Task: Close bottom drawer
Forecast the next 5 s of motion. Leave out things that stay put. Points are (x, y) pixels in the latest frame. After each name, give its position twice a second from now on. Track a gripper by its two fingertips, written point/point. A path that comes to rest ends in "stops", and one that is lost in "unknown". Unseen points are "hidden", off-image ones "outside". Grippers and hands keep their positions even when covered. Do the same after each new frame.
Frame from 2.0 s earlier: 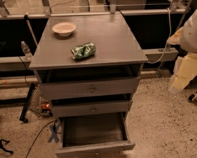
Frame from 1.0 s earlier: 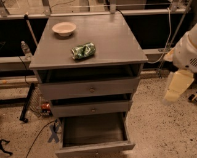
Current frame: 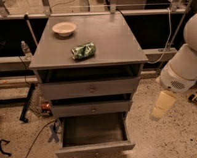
robot gripper with yellow fingers: (154, 119)/(153, 114) (143, 130)/(143, 125) (136, 137)/(136, 132) (132, 141)/(132, 136) (127, 146)/(127, 141) (122, 150)/(123, 145) (118, 154)/(119, 149) (118, 154)/(119, 150) (118, 155)/(119, 151) stops

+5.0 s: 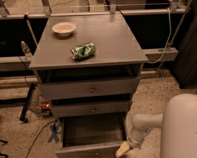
robot gripper with yellow fingers: (118, 156)/(119, 152) (118, 156)/(119, 152) (117, 157)/(119, 153) (116, 157)/(117, 154) (114, 157)/(116, 155) (116, 157)/(118, 155) (120, 157)/(121, 156) (122, 157)/(122, 154) (121, 155)/(122, 153) (120, 153)/(120, 151) (119, 152)/(119, 149)

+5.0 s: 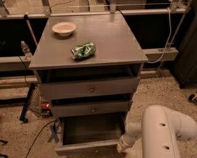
gray wooden drawer: (95, 134) (94, 131) (94, 128) (93, 126) (93, 125) (93, 124) (93, 123) (93, 122) (92, 120) stops
robot gripper with yellow fingers: (119, 152)/(119, 149) (116, 146)/(116, 144) (113, 141)/(113, 139) (111, 138)/(111, 135) (111, 136)/(110, 133) (110, 134)/(109, 131) (110, 132)/(109, 129) (109, 129)/(108, 127) (109, 125)/(108, 123) (108, 126)/(107, 124) (111, 128)/(109, 125)

